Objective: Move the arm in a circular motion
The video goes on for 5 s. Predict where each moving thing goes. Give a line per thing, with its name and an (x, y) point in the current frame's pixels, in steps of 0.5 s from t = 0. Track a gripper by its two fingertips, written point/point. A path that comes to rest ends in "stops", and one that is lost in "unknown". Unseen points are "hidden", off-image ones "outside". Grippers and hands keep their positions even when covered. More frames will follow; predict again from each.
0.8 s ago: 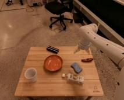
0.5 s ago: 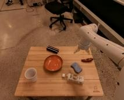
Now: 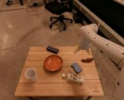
robot's right gripper: (87, 54)/(73, 53) (87, 54)/(73, 53) (87, 54)/(73, 53) (86, 53)/(73, 53) (75, 50)/(62, 52) (61, 53)/(49, 57) (61, 60)/(50, 70) (79, 66)/(69, 77) (101, 62)/(88, 66) (86, 51)/(74, 53) (70, 51)/(59, 56)

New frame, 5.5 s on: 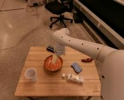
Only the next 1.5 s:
robot's right gripper: (63, 57)/(53, 65) (70, 64)/(62, 74) (85, 64)/(76, 71) (92, 56)/(80, 59)

